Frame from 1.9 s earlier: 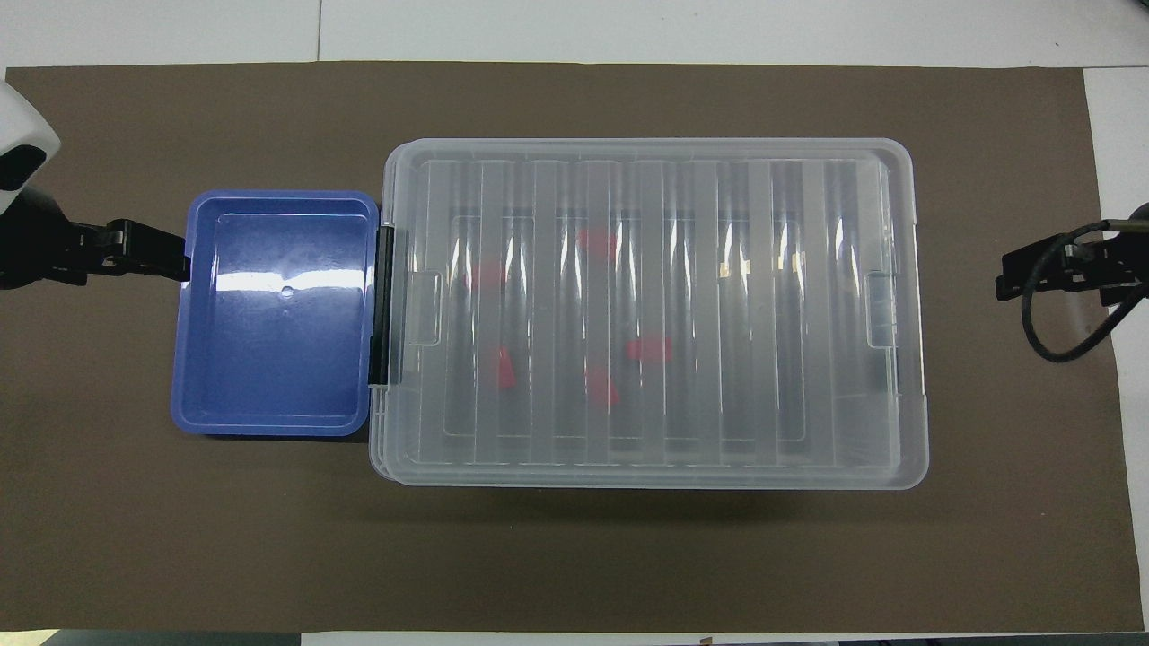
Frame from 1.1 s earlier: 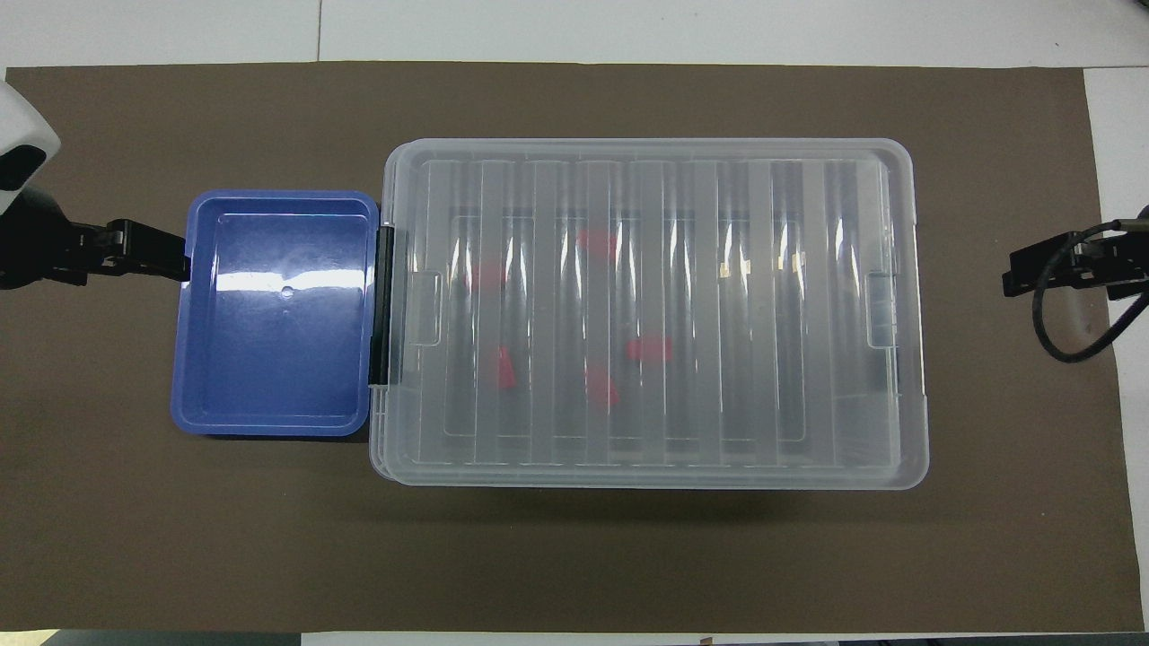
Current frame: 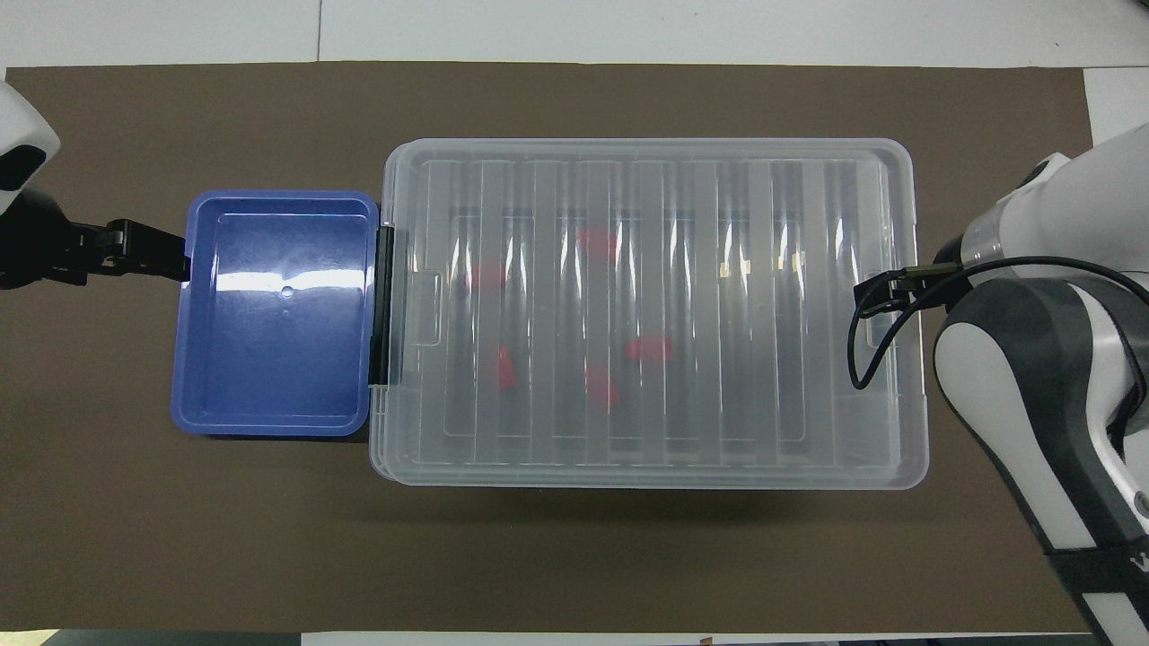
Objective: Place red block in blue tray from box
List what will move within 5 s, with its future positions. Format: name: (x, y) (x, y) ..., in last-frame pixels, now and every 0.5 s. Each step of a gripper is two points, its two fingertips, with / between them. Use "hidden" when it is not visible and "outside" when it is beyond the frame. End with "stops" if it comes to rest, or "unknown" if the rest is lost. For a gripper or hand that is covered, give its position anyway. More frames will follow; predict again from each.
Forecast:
clear plastic lid: (653, 312) (653, 312) (657, 312) (696, 312) (740, 314) (760, 314) (770, 314) (770, 314) (770, 314) (772, 314) (783, 314)
robot's left gripper: (174, 264)/(76, 270) (174, 264)/(76, 270) (174, 264)/(76, 270) (175, 267)/(76, 272) (181, 277)/(82, 280) (233, 280)/(134, 276) (401, 299)/(307, 294) (466, 319)/(386, 320) (485, 321)/(415, 323) stops
robot's right gripper: (947, 304)/(869, 308) (971, 313)/(895, 315) (982, 315)/(906, 316) (1027, 313)/(951, 317) (1069, 308)/(993, 316) (1118, 308)/(1040, 320) (1127, 305)/(1049, 318) (1125, 303)/(1047, 317) (1118, 303)/(1037, 308) (1100, 308)/(1022, 314) (1111, 299)/(1034, 311)

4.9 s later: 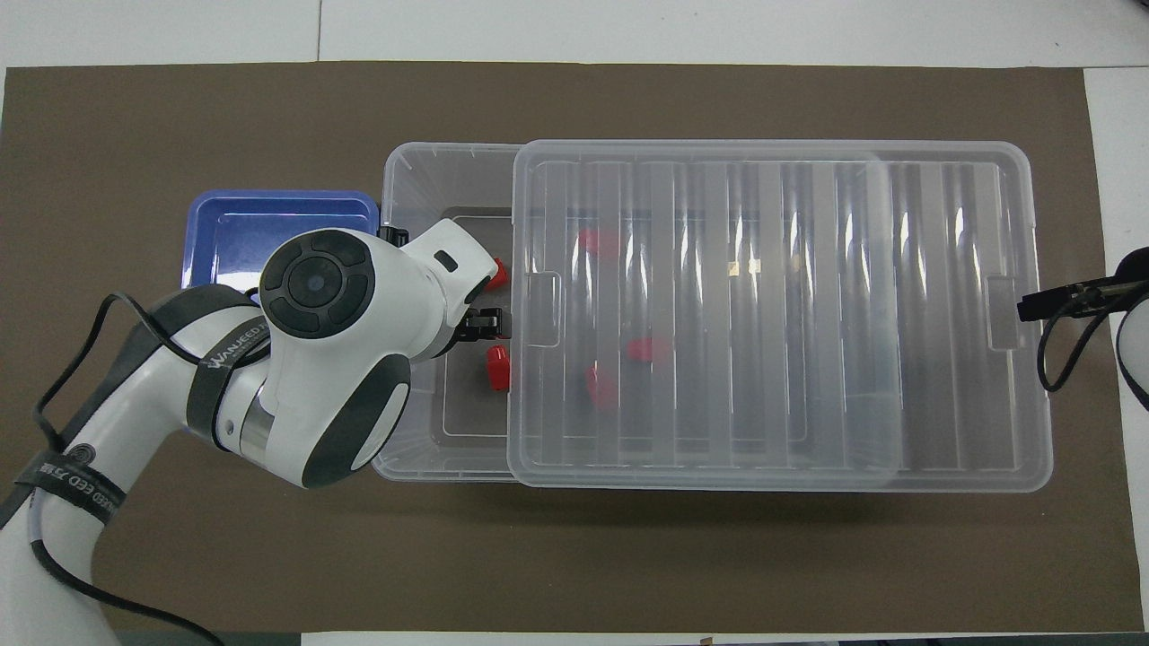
clear plastic lid: (777, 314) (800, 315) (822, 316) (827, 316) (828, 316) (828, 316) (828, 316) (828, 316) (789, 314) (740, 314) (708, 314)
red block: (503, 368) (503, 368) (503, 368) (505, 373) (495, 378) (409, 353) (312, 328) (266, 328) (284, 314) stops
robot's left gripper: (487, 323)/(418, 325) (498, 328)/(431, 329) (520, 352)/(458, 354) (517, 355)/(483, 357) (504, 362)/(480, 365) (449, 339)/(420, 344) (314, 308)/(285, 312) (268, 312)/(242, 313) (293, 300)/(257, 301) (292, 280)/(223, 283) (234, 249)/(149, 251)
robot's right gripper: (1106, 299)/(1028, 310) (1133, 296)/(1056, 311) outside/(1075, 314) outside/(1080, 316) outside/(1081, 315) outside/(1104, 299) outside (1147, 314)/(1146, 314) (1062, 303)/(1062, 303) (1004, 303)/(1003, 303) (970, 303)/(969, 303)

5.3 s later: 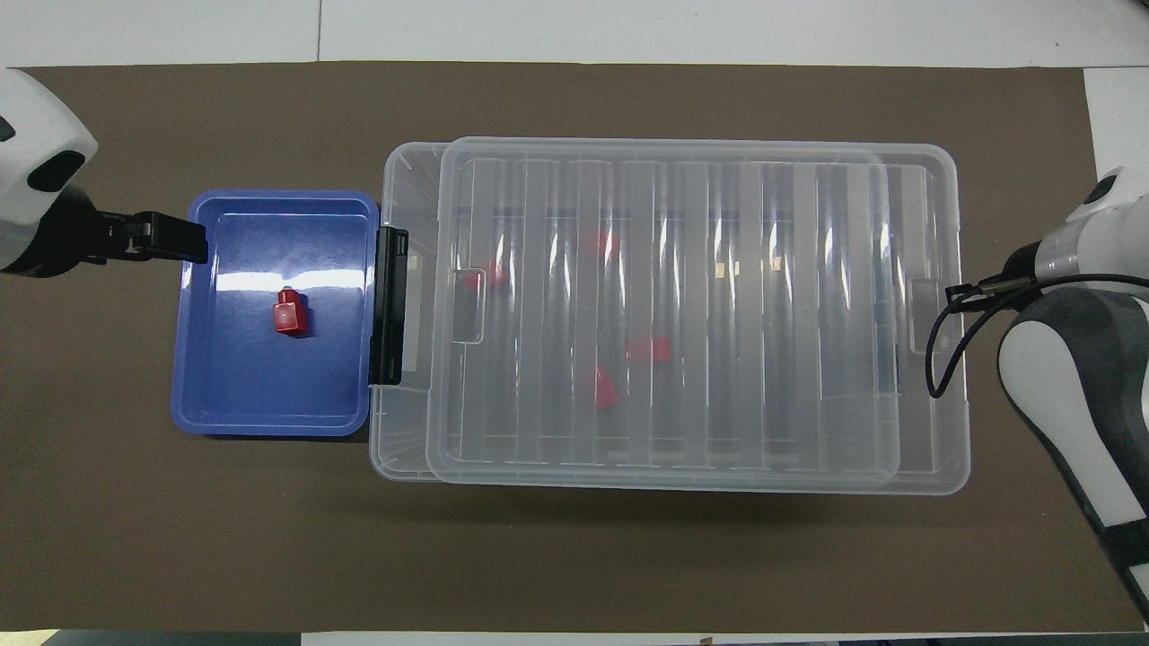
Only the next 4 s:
clear plastic lid: (698, 314) (680, 314) stops
robot's left gripper: (193, 246)/(96, 248) (163, 245)/(61, 248) (161, 247)/(58, 250) (152, 253)/(50, 255) (143, 257)/(40, 261) stops
robot's right gripper: (962, 303)/(961, 303) (944, 302)/(943, 303) (944, 302)/(943, 302) (963, 303)/(957, 304) (1076, 329)/(1004, 337) (1099, 328)/(1004, 329) (1101, 324)/(1006, 325) (1111, 320)/(1015, 319) (1114, 316)/(1017, 316)

